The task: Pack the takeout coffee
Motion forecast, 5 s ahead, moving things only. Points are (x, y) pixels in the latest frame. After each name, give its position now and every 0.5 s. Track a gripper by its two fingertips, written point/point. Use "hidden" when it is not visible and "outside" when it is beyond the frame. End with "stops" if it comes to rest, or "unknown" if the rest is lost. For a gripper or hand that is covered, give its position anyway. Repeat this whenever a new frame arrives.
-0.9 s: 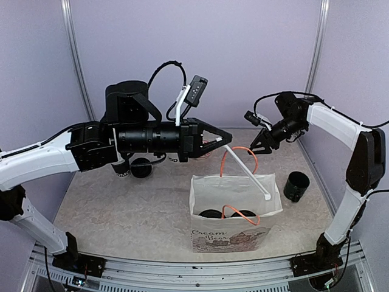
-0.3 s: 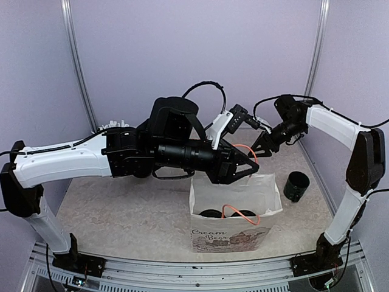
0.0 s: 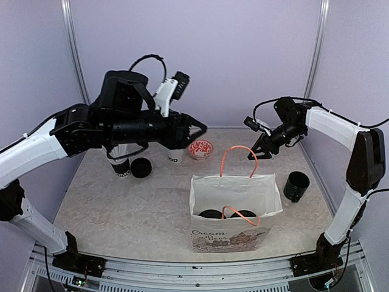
white wrapped straw: (111, 153) (111, 153) (111, 153) (111, 153) (109, 124) (121, 100) (164, 112) (197, 143) (229, 174) (255, 198) (253, 196)
robot's left gripper: (194, 126)/(207, 131) (86, 139)/(101, 136) (91, 145)/(100, 143) (95, 144)/(101, 143) (93, 130)/(93, 130) (89, 75)/(90, 75) (132, 83)/(132, 83) (174, 113)/(174, 113) (232, 149)/(232, 149) (255, 177)/(255, 177) (247, 168)/(257, 180)
robot's right gripper: (249, 158)/(252, 152) (249, 156)/(251, 150) (248, 155)/(250, 149) (247, 153)/(249, 147) (247, 152)/(249, 146) (246, 147)/(248, 141) (246, 147)/(248, 142) (247, 149)/(249, 144) stops

